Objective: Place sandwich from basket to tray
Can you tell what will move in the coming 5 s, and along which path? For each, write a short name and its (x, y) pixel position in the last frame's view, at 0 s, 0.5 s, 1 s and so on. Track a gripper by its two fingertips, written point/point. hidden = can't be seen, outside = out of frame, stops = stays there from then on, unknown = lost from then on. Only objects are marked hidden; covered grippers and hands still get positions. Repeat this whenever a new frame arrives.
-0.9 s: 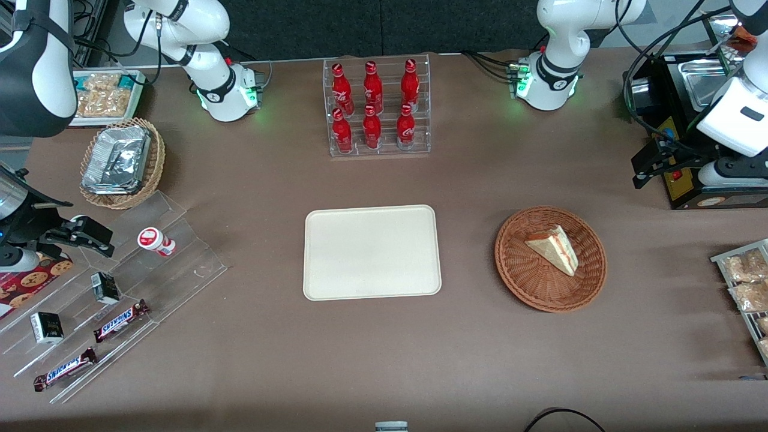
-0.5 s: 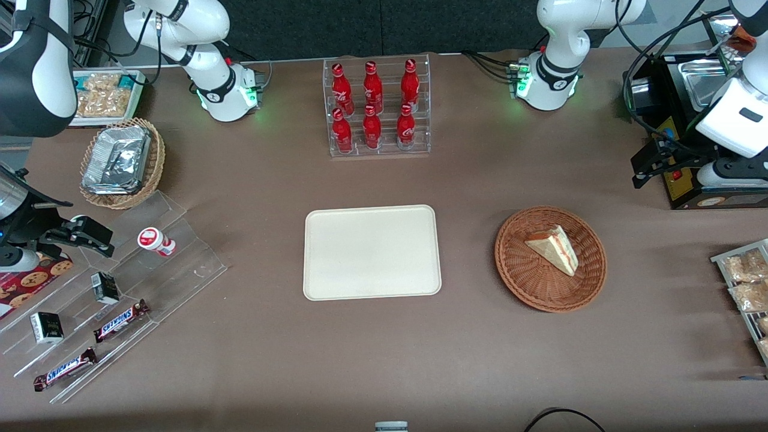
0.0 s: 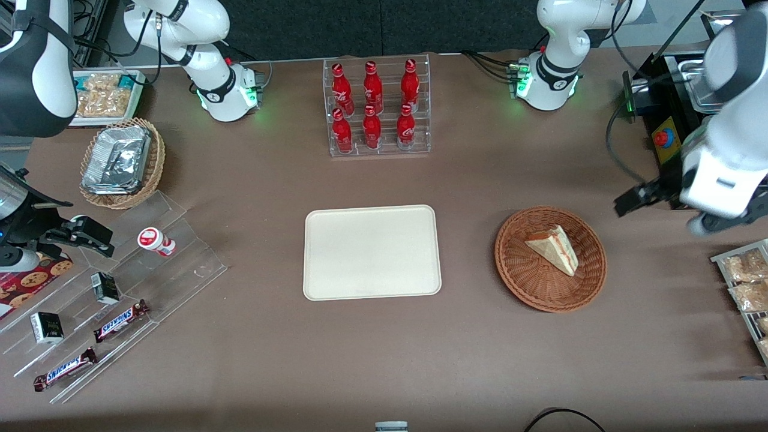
triangular sandwich: (554, 248) (554, 248) (554, 248) (554, 248) (552, 248) (507, 245) (462, 241) (417, 239) (373, 246) (364, 247) (364, 247)
right gripper: (696, 235)/(727, 224) (636, 274)/(663, 258) (613, 272)/(636, 257) (591, 270)/(609, 255) (568, 267)/(582, 253) (515, 260)/(531, 250) (463, 253)/(479, 246) (411, 249)/(428, 245) (365, 260)/(382, 259) (357, 265)/(375, 266) (368, 273)/(393, 274)

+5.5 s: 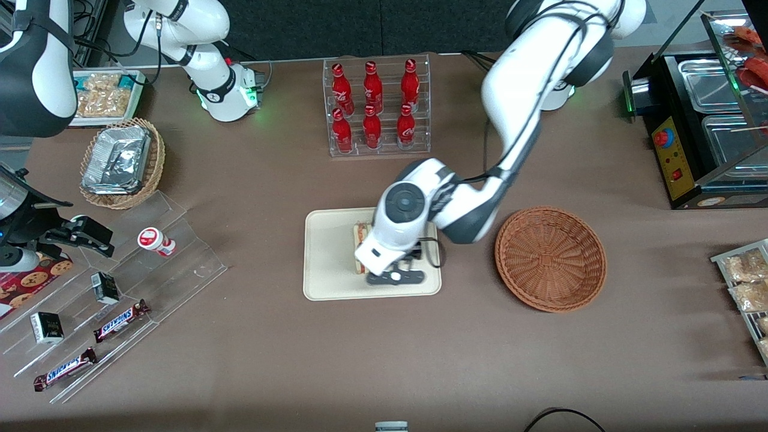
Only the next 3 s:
right gripper: (379, 282)/(410, 282) (484, 273)/(516, 275) (589, 264)/(622, 268) (662, 249)/(696, 255) (681, 225)/(715, 229) (700, 201)/(733, 203) (710, 187)/(744, 188)

